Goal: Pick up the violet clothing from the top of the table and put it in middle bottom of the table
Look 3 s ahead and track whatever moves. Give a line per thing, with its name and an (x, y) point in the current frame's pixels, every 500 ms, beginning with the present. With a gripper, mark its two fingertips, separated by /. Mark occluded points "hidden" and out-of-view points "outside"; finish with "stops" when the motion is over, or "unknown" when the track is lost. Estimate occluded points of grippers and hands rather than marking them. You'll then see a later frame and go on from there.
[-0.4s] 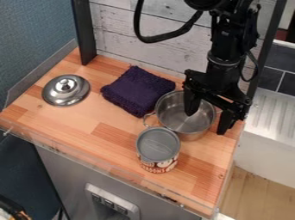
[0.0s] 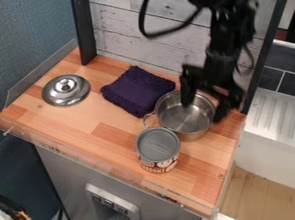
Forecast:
violet folded cloth: (138, 91) (138, 91) (138, 91) (132, 95) (100, 115) (92, 121) (91, 124)
black robot gripper: (185, 106)/(216, 122) (162, 98)/(191, 110) (140, 89)/(165, 99) (124, 90)/(148, 99) (92, 109)/(117, 119) (83, 113)/(108, 123) (80, 112)/(107, 122)

